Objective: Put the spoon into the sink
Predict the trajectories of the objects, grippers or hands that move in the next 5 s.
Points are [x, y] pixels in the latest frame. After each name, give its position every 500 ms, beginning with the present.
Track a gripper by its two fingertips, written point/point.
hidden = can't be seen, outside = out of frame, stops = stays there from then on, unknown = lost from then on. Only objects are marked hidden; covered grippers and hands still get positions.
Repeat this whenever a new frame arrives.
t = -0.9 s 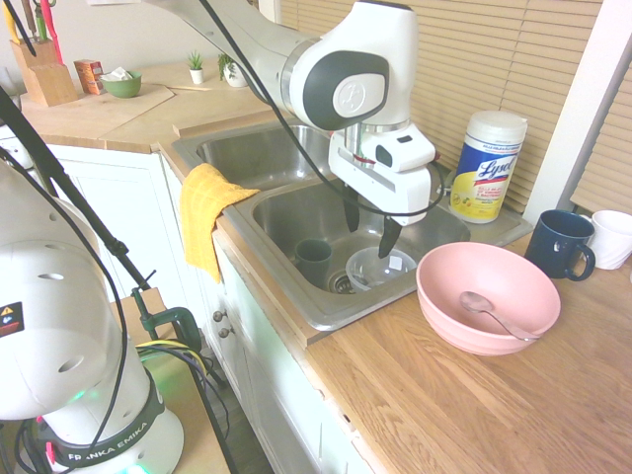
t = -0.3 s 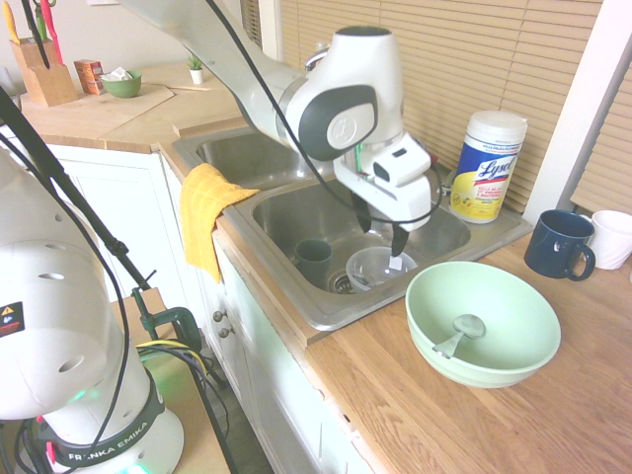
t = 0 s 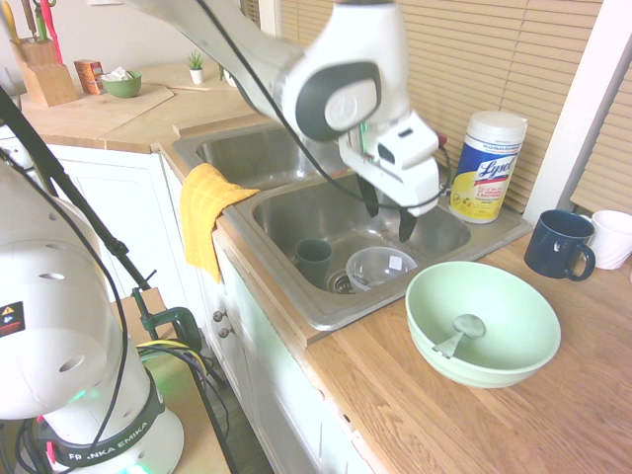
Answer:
metal spoon: [460, 335] [460, 335] [460, 335] [460, 335] [460, 335] [467, 338] [468, 337] [483, 330] [479, 304] [416, 253] [352, 202]
large mint green bowl: [483, 324] [483, 324] [483, 324] [483, 324] [483, 324] [485, 325] [489, 327] [497, 327] stops
gripper: [404, 230]/[375, 207] [425, 227]/[390, 200] [468, 283]/[428, 252] [470, 328]/[428, 293] [471, 338]/[441, 309] [466, 346]/[451, 334] [459, 334]/[459, 333] [476, 314]/[476, 314] [490, 273]/[490, 273] [429, 171]/[429, 171] [346, 158]/[346, 158]

